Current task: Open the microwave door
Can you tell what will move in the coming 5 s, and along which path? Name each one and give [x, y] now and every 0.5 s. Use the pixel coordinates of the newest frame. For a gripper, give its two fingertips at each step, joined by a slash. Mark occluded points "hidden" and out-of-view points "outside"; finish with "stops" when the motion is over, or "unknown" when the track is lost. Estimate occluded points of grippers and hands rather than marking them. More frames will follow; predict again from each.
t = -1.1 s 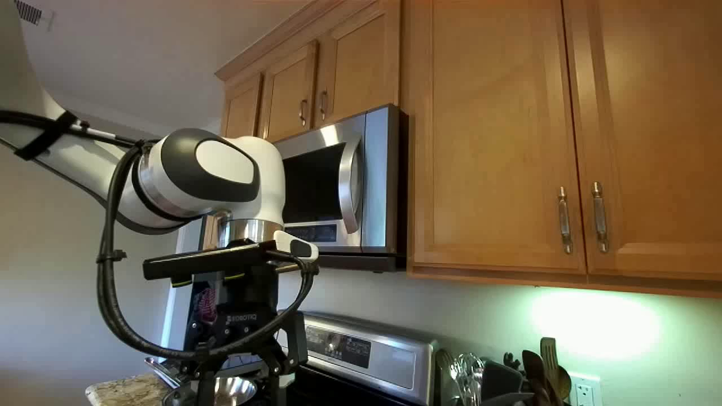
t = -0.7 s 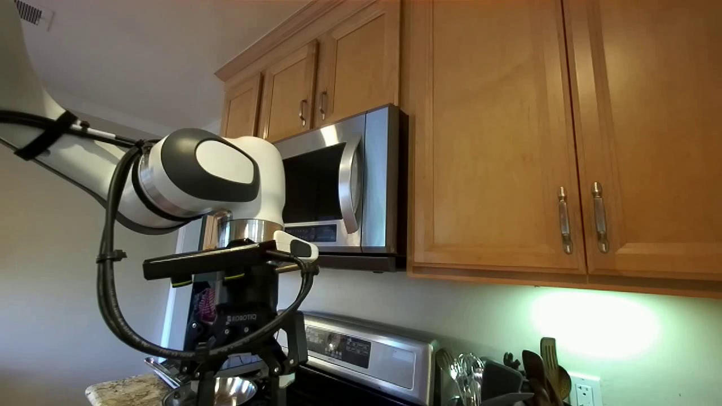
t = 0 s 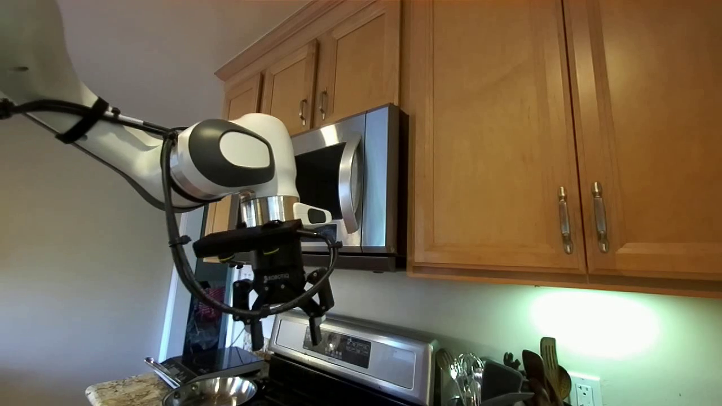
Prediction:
gripper: [315, 344]/[261, 350] [353, 287]/[313, 291] [357, 280]/[319, 285] [363, 257]/[330, 262] [357, 229]/[328, 233] [356, 201]/[329, 208] [354, 190]/[338, 195] [354, 192]/[343, 195] [348, 206]/[336, 209] [303, 232]/[290, 234] [323, 222]/[298, 227]

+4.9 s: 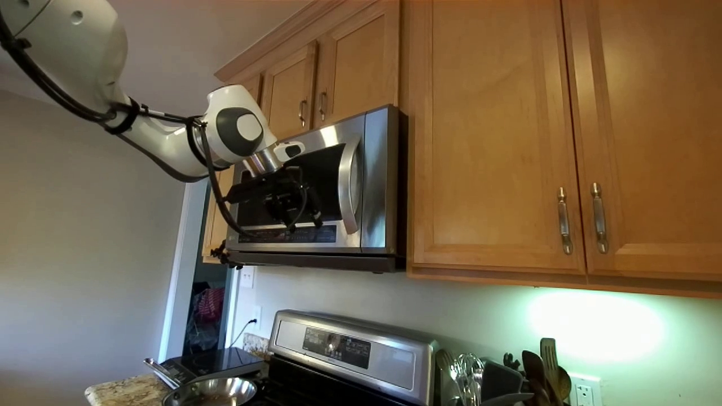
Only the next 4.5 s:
stainless steel microwave door: [297, 193] [297, 193] [297, 193] [297, 193] [297, 193] [297, 193] [296, 193] [288, 189] [280, 186] [276, 185]
gripper: [320, 225]/[296, 230] [342, 199]/[315, 207] [361, 185]/[333, 195] [361, 186]/[340, 192] [355, 189]/[347, 192] [354, 192]/[351, 193] [352, 193]/[351, 193] [335, 191]/[334, 191] [319, 193]/[309, 196] [297, 224]/[271, 226]

